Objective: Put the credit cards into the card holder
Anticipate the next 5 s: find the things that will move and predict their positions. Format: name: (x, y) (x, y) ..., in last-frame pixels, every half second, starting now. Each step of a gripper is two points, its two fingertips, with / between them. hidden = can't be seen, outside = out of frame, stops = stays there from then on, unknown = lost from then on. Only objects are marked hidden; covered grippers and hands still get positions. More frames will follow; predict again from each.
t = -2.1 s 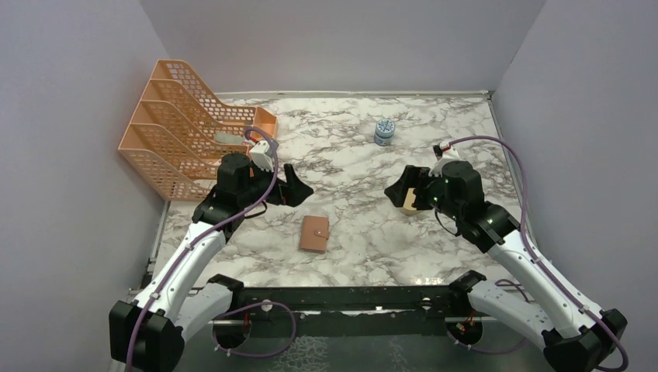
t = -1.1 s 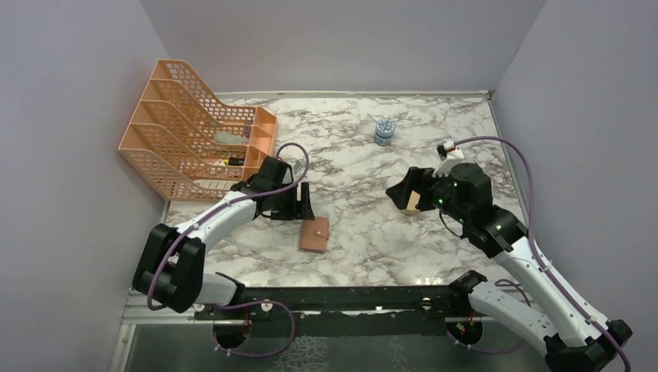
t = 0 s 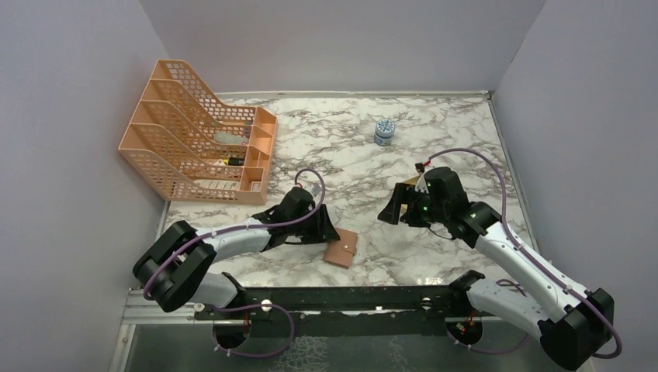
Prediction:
brown leather card holder: (340, 248) (347, 249) (350, 239) (348, 237) (346, 235) (344, 234) (343, 236) (344, 237) (344, 237) (348, 235) (352, 231)
robot's left gripper: (330, 239)/(339, 237) (338, 241)/(340, 241) (343, 231)/(344, 231) (341, 219)/(341, 218) (338, 223)/(338, 223) (337, 228)/(337, 228) (337, 229)/(337, 229) (337, 230)/(337, 230) (337, 230)/(337, 230) (335, 230)/(335, 230) (324, 227)/(341, 223)
robot's right gripper: (380, 216)/(400, 219) (376, 221)/(395, 223) (371, 226)/(386, 227) (363, 226)/(370, 226) (348, 235)/(357, 236) (344, 239)/(353, 240) (342, 235)/(352, 235) (344, 235)/(349, 235) (356, 239)/(357, 239) (370, 232)/(371, 232) (372, 224)/(373, 224)

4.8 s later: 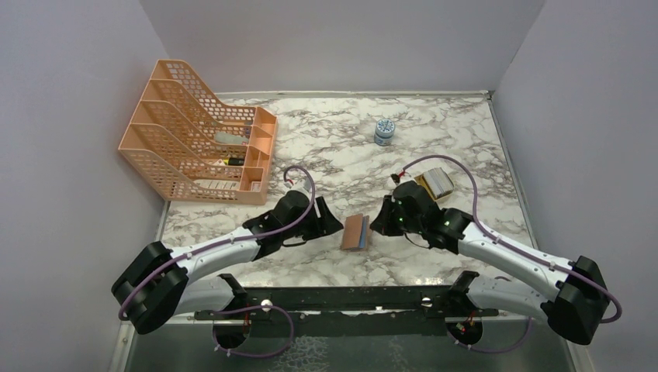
brown leather card holder: (355, 232) (349, 229) (349, 232) (363, 238) (367, 241) (353, 239) (344, 237) (347, 238) (350, 239) stops
robot's right gripper: (372, 225)/(373, 225) (364, 223)/(365, 223) (372, 225)/(373, 225) (395, 244)/(396, 244) (386, 236)/(387, 236) (367, 228)/(368, 228) (364, 228)/(364, 228) (365, 231)/(366, 231) (371, 237)/(372, 237) (365, 226)/(376, 227) (343, 238)/(357, 238)

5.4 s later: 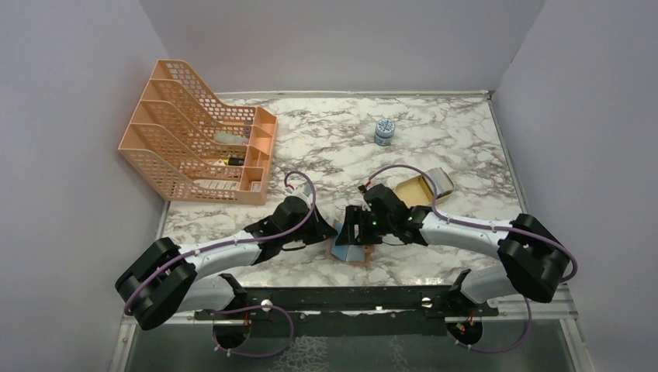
robot's right gripper: (337, 243)/(353, 243) (336, 246)/(351, 247) (345, 246)/(360, 247) (365, 239)/(381, 240) (343, 234)/(357, 235) (340, 241)/(350, 241) (340, 242)/(346, 242) (340, 246)/(345, 245) (352, 249)/(357, 249) (358, 240)/(364, 239) (365, 193)/(374, 190)

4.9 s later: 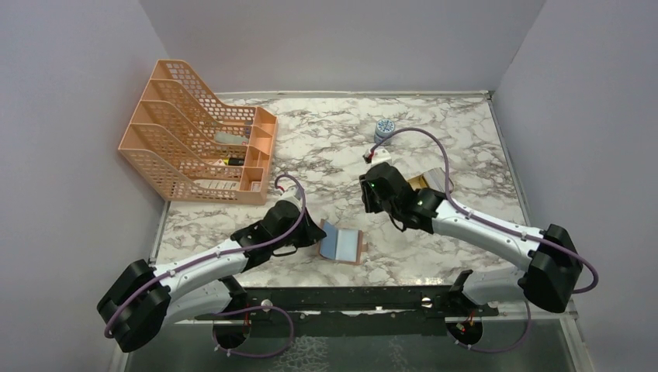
gold card with black stripe: hidden hidden hidden hidden hidden hidden hidden hidden (368, 216) (350, 241) (350, 242)
robot's right gripper: (364, 197)/(372, 194) (391, 184)/(403, 179) (418, 176)/(430, 172) (427, 181)/(437, 177) (428, 181)/(435, 178) (429, 180)/(432, 179) (420, 178)/(421, 178) (407, 175)/(408, 175) (371, 213)/(372, 213) (354, 232)/(354, 232) (354, 234)/(355, 234)

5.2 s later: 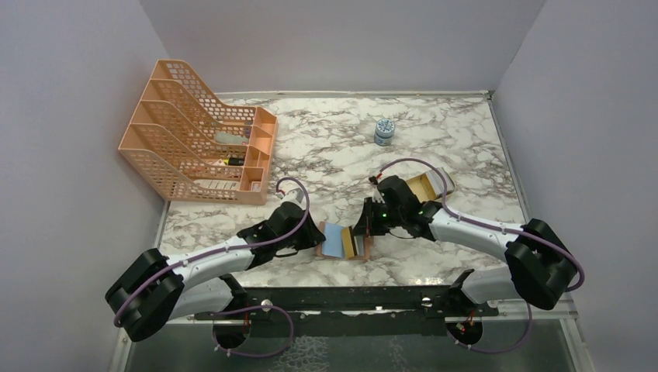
robot's right gripper: (352, 233)/(353, 233) (353, 232)/(354, 232) (353, 233)/(354, 233) (350, 233)/(351, 233) (349, 233)/(350, 233) (349, 233)/(350, 233) (349, 233)/(357, 235) (349, 235)/(358, 237) (341, 238)/(351, 242) stops

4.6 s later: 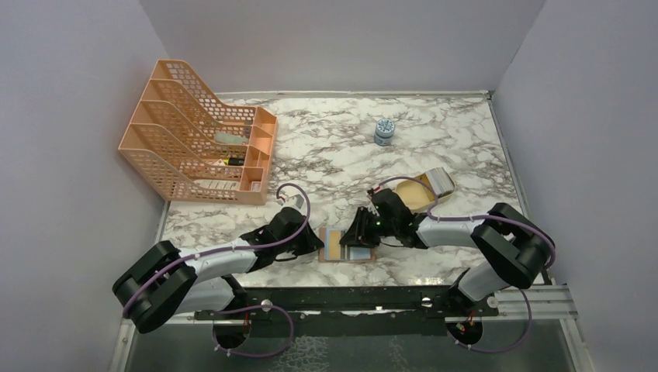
robot's right gripper: (340, 242)/(346, 244) (341, 234)/(351, 235) (354, 204)/(369, 203) (397, 184)/(413, 182) (423, 183)/(437, 180) (429, 185)/(440, 182) (431, 184)/(439, 181) (433, 182)/(438, 181) (429, 181)/(430, 180) (416, 178)/(417, 178) (378, 203)/(379, 203)

